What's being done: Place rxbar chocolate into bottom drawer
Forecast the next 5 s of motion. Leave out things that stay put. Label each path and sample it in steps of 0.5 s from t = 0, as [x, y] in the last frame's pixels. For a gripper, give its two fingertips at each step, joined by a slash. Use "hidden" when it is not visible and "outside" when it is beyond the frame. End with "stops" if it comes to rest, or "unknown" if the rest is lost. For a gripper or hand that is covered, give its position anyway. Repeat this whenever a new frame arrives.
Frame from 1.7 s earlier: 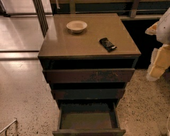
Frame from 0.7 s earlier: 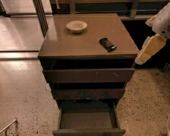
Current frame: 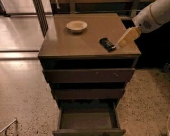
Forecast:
robot gripper with yellow fingers: [118, 47]/[133, 20] [106, 44]/[123, 22] [101, 43]/[119, 23] [100, 44]/[118, 25] [98, 46]/[115, 29] [96, 47]/[112, 30] [95, 48]/[110, 32] [94, 50]/[110, 34] [95, 49]/[109, 36] [97, 48]/[108, 37] [101, 46]/[105, 41]

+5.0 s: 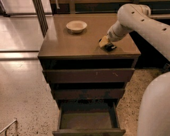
black rxbar chocolate bar: [108, 45] [107, 45] [106, 46] [108, 46] [111, 48] [111, 49] [113, 52] [116, 62] [120, 77] [119, 80] [112, 93]
robot gripper with yellow fingers: [101, 46]/[105, 41] [101, 46]/[105, 42] [101, 46]/[105, 42] [102, 48]/[106, 43] [106, 50]/[109, 45] [105, 51]/[109, 45] [108, 55]/[110, 48] [112, 65]/[112, 56] [116, 82]/[114, 72] [115, 85]/[113, 74] [109, 97]/[108, 87]

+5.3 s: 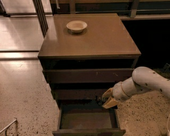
black rxbar chocolate bar: [107, 103] [107, 103] [106, 104] [105, 105] [104, 106] [103, 109] [103, 111] [102, 115] [102, 117] [102, 118] [101, 117]
robot gripper with yellow fingers: [104, 107]/[103, 97] [104, 107]/[103, 98] [103, 108]/[102, 99] [102, 109]/[101, 100] [101, 110]/[100, 101] [101, 113]/[100, 104] [100, 115]/[100, 107] [100, 119]/[99, 111] [101, 121]/[100, 113] [101, 122]/[100, 114] [100, 121]/[98, 114]

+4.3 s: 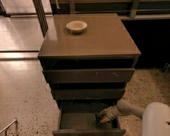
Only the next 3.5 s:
black rxbar chocolate bar: [103, 118] [101, 117] [100, 117] [99, 117] [99, 116] [99, 116] [99, 116] [98, 117]
robot gripper with yellow fingers: [101, 122]/[100, 114] [100, 121]/[99, 114] [99, 121]/[98, 113] [98, 121]/[97, 113] [98, 121]/[97, 113] [98, 120]/[97, 112] [100, 122]/[98, 108] [102, 126]/[99, 105]

